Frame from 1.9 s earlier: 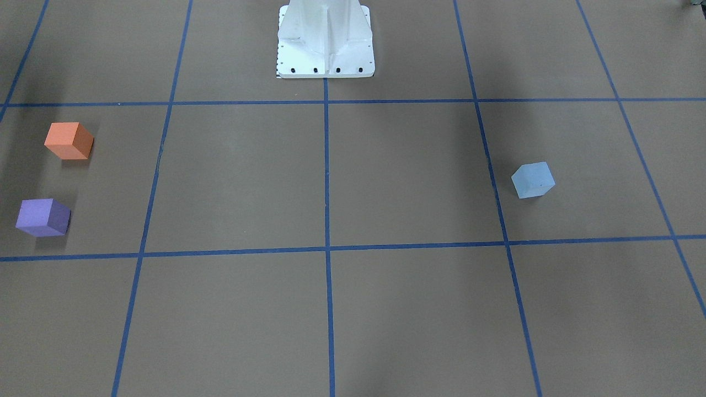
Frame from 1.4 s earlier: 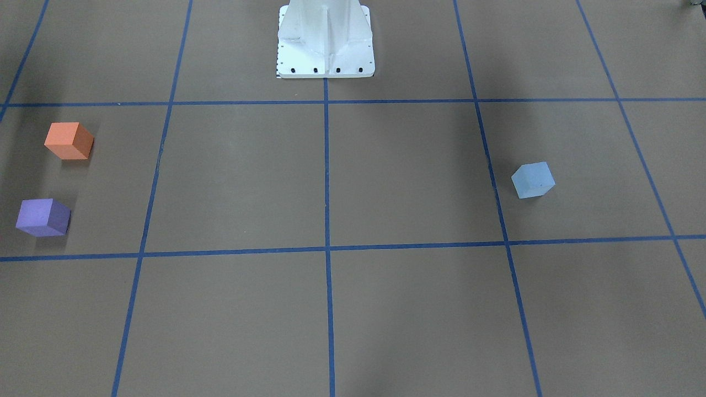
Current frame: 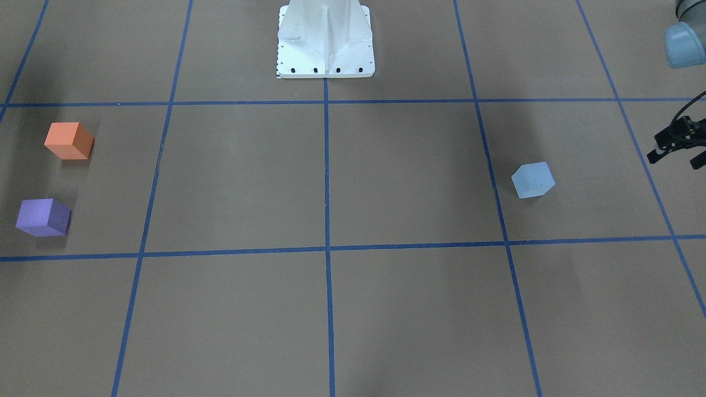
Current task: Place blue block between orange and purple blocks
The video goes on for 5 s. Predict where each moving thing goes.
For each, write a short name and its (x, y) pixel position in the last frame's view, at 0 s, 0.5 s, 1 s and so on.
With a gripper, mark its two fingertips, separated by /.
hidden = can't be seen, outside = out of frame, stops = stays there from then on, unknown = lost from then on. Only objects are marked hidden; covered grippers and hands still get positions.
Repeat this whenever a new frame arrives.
light blue block: (533, 180) (533, 180) (533, 180) (530, 180) (520, 183) (510, 186) (463, 190) (380, 191) (361, 190) (342, 189) (325, 189)
robot's left gripper: (692, 167)/(652, 161) (615, 177)/(578, 179) (556, 174)/(521, 176) (551, 172)/(516, 174) (550, 177)/(516, 179) (531, 181)/(508, 180) (474, 184)/(450, 184) (384, 189)/(360, 189) (341, 187)/(317, 186) (345, 186)/(305, 183) (444, 204)/(402, 196)
robot's right gripper: outside outside outside outside outside outside outside outside outside outside (35, 165)/outside

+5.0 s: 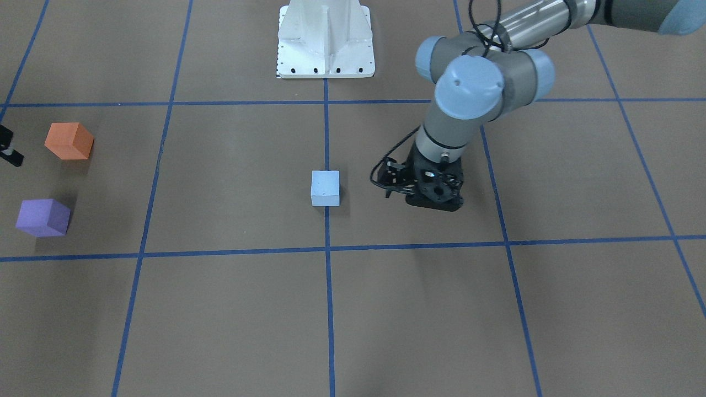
light blue block: (325, 189) (325, 189) (325, 189) (325, 189) (325, 189) (325, 189) (311, 179) (292, 166) (254, 158) (170, 163) (108, 166)
robot's left gripper: (430, 201)/(389, 195) (625, 224)/(577, 211) outside outside outside outside outside outside outside stops
robot's right gripper: (22, 163)/outside (201, 170)/(156, 176) (299, 153)/(256, 156) (339, 163)/(298, 165) (348, 179)/(308, 181) (344, 184)/(305, 185) (343, 193)/(309, 195) (333, 183)/(308, 185) (273, 159)/(245, 161) (187, 165)/(157, 167) (105, 171)/(74, 173)

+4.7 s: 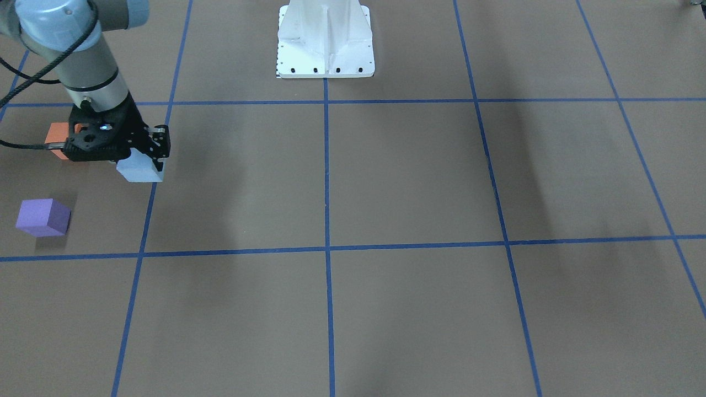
light blue block: (140, 164) (91, 167) (41, 170) (39, 174) (48, 179) (56, 182) stops
robot's right gripper: (158, 170)/(127, 171) (79, 169)/(48, 170) (51, 175)/(23, 177) (55, 181)/(29, 182) (67, 188)/(41, 188) (74, 189)/(47, 189) (80, 185)/(39, 186) (67, 173)/(23, 173) outside outside outside

